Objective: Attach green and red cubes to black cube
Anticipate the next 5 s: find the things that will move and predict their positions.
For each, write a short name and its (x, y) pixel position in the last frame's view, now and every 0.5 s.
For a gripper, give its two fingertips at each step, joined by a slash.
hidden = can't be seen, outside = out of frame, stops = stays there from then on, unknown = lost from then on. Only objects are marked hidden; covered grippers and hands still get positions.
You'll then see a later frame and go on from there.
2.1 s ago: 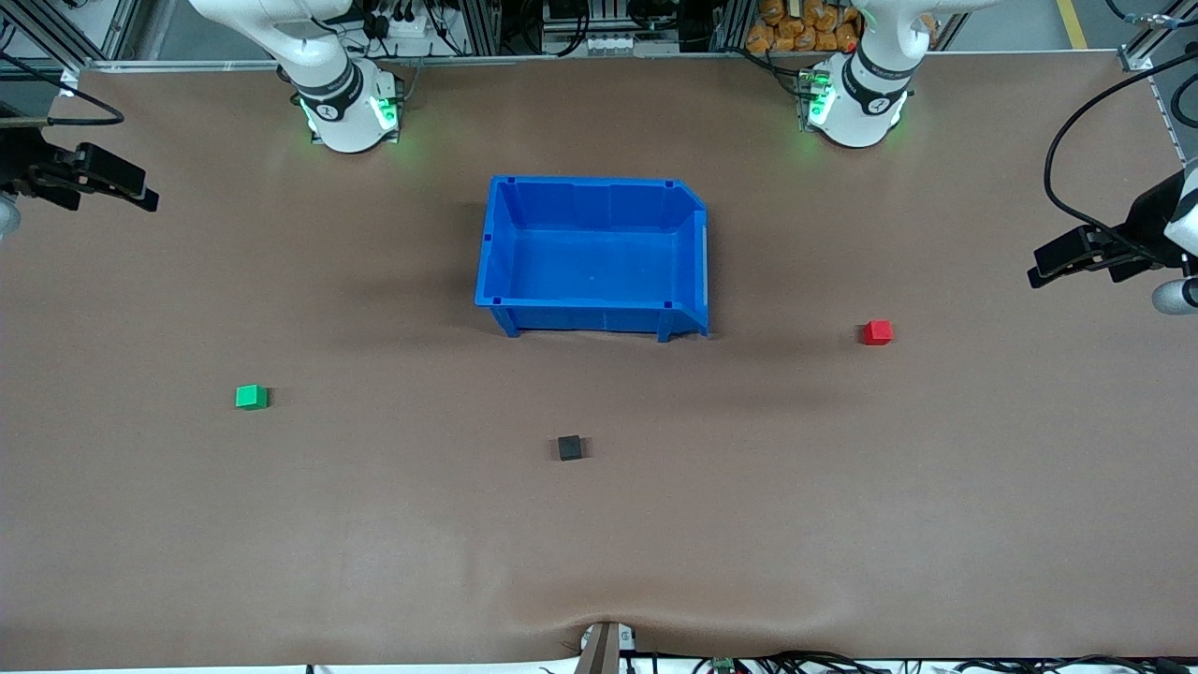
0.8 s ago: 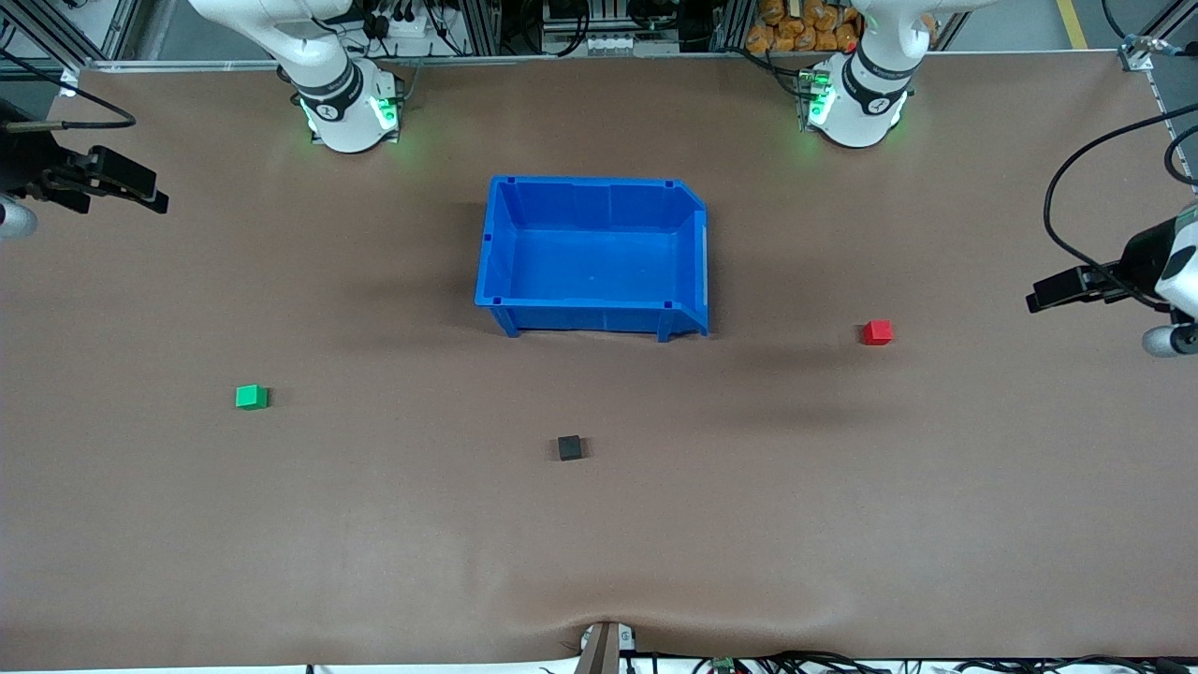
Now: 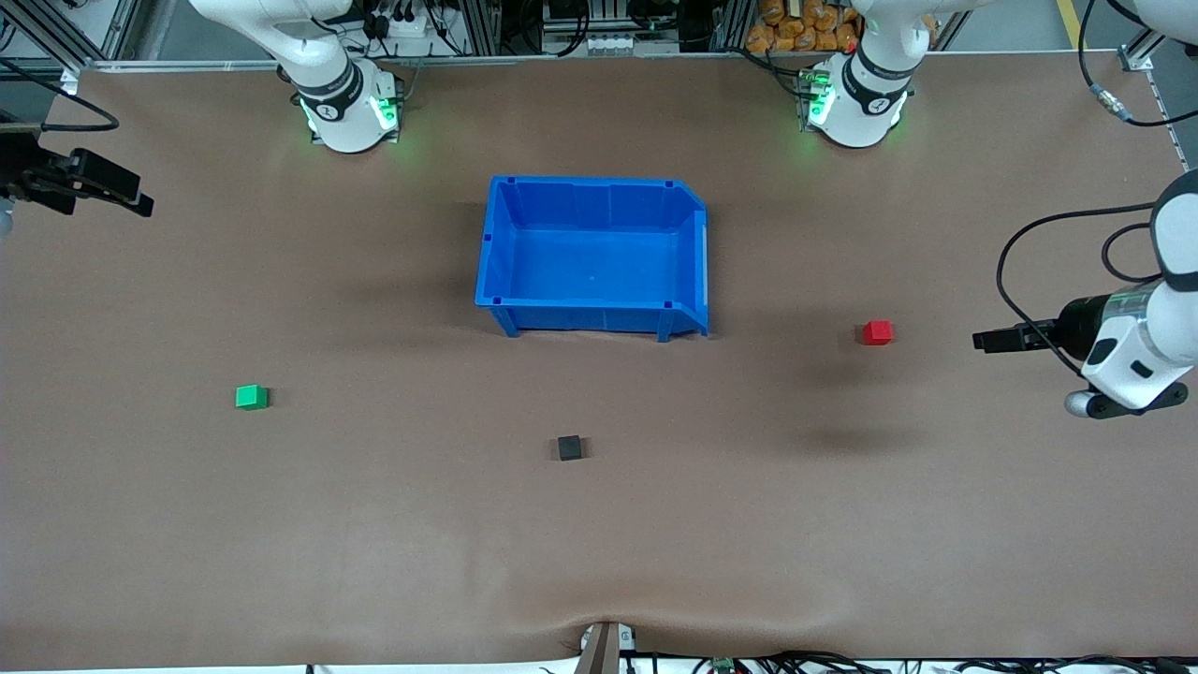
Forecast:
red cube: (876, 331) (876, 331) (876, 331) (876, 331) (876, 331) (876, 331) (876, 331) (876, 331) (876, 331) (880, 353) (855, 381)
robot's left gripper: (981, 344)/(1039, 334) (945, 364)/(1001, 358) (894, 369)/(947, 367) (874, 368)/(926, 367) (864, 353)/(914, 353) (861, 343)/(905, 342) (862, 344)/(897, 343) (864, 344)/(892, 343) (868, 344)/(888, 343) (873, 362)/(894, 359) (860, 401)/(878, 394)
robot's right gripper: (78, 208)/(149, 209) (59, 209)/(130, 213) (53, 210)/(123, 215) (65, 223)/(133, 228) (69, 233)/(137, 238) (102, 317)/(164, 326) (158, 353)/(211, 364) (197, 399)/(244, 401) (230, 396)/(276, 392) (239, 405)/(260, 400) (239, 406)/(258, 400)

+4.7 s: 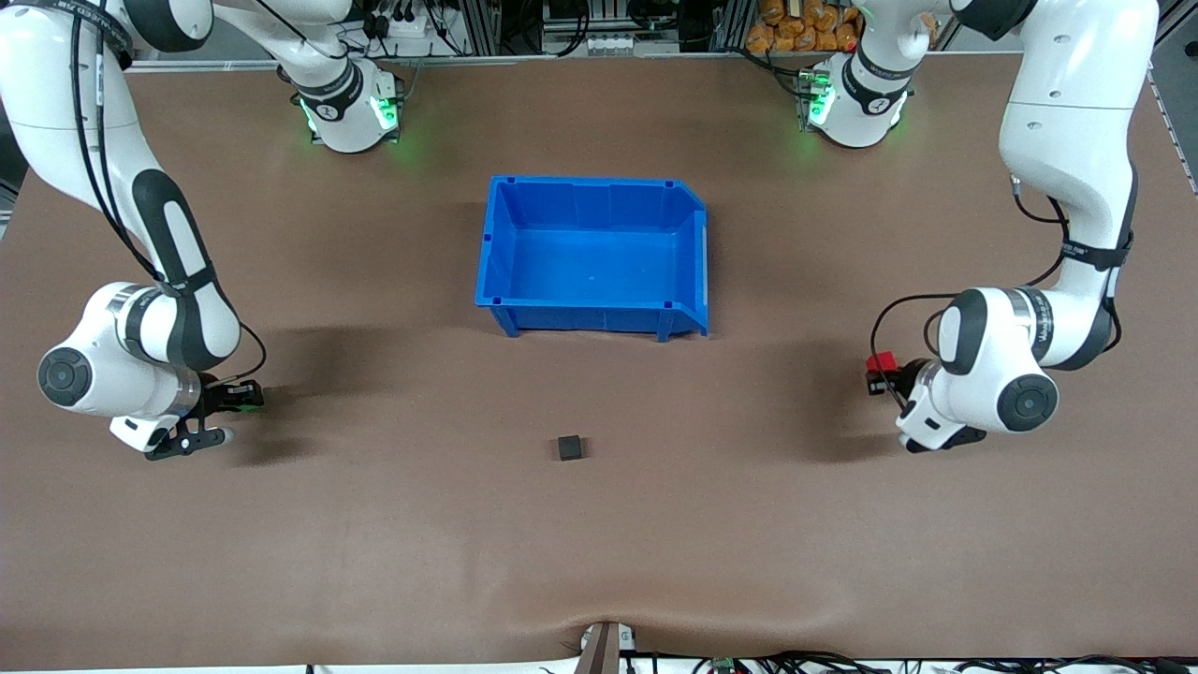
green cube: (251, 397) (247, 410) (244, 424) (252, 436) (294, 440) (322, 443) (351, 460) (386, 467) (424, 465) (463, 462) (495, 458)
red cube: (882, 365) (841, 390) (799, 415) (757, 434) (712, 433) (674, 433) (646, 438) (625, 441) (613, 439) (604, 436) (596, 433)
robot's left gripper: (874, 378)/(895, 374) (848, 411)/(866, 402) (811, 436)/(824, 421) (761, 449)/(769, 431) (717, 446)/(721, 425) (677, 441)/(679, 420) (650, 450)/(651, 429) (633, 454)/(632, 433) (614, 447)/(613, 427) stops
robot's right gripper: (239, 405)/(259, 400) (237, 410)/(257, 402) (218, 432)/(238, 420) (245, 446)/(265, 433) (290, 449)/(310, 437) (315, 451)/(335, 442) (343, 466)/(359, 463) (373, 473)/(386, 480) (418, 463)/(424, 480) (455, 456)/(457, 477) (496, 447)/(496, 469)

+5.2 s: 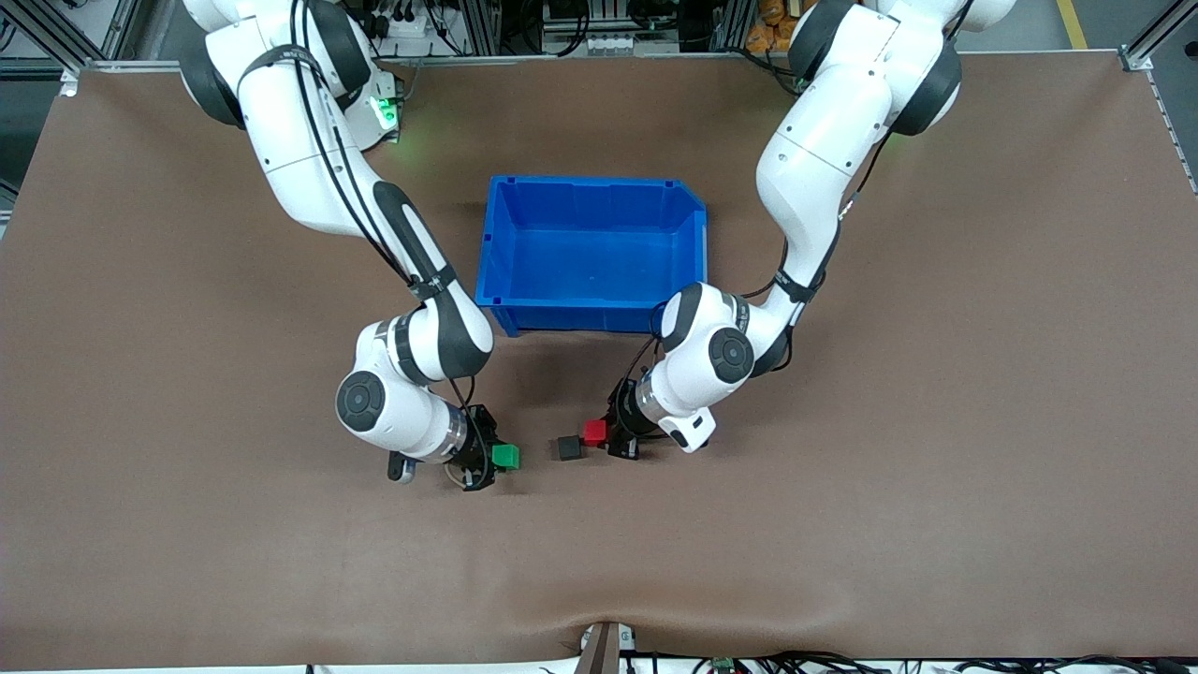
green cube: (505, 457) (512, 457) (519, 457) (526, 457) (532, 452) (539, 446) stops
robot's left gripper: (602, 443)/(602, 423) (603, 447)/(602, 426) (603, 454)/(603, 434) (595, 455)/(593, 435) (595, 457)/(595, 434) (602, 465)/(604, 417) (646, 462)/(658, 412) (686, 463)/(708, 415) (752, 461)/(789, 423) (846, 453)/(897, 425) (916, 420)/(982, 406)
robot's right gripper: (503, 447)/(502, 468) (516, 443)/(515, 464) (520, 447)/(518, 469) (523, 448)/(521, 470) (530, 441)/(529, 462) (539, 436)/(537, 457) (543, 433)/(541, 454) (533, 414)/(536, 462) (480, 416)/(499, 464) (394, 414)/(425, 458) (268, 360)/(307, 395)

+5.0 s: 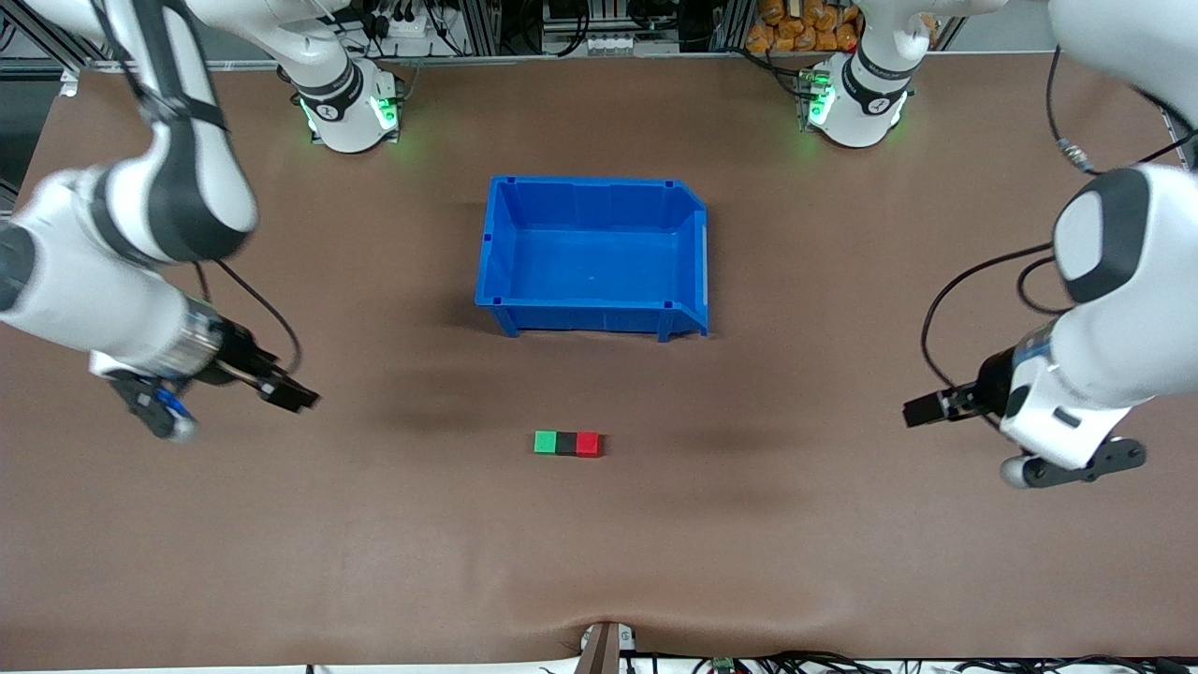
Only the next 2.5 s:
robot's left gripper: (913, 423)/(978, 408) (982, 344)/(1058, 336) (1010, 266)/(1090, 258) (1065, 228)/(1149, 223) (1065, 213)/(1152, 215) (1066, 227)/(1153, 230)
robot's right gripper: (276, 365)/(315, 400) (153, 292)/(201, 316) (68, 244)/(133, 255) (56, 215)/(129, 223) (49, 212)/(122, 217) (43, 211)/(116, 215)

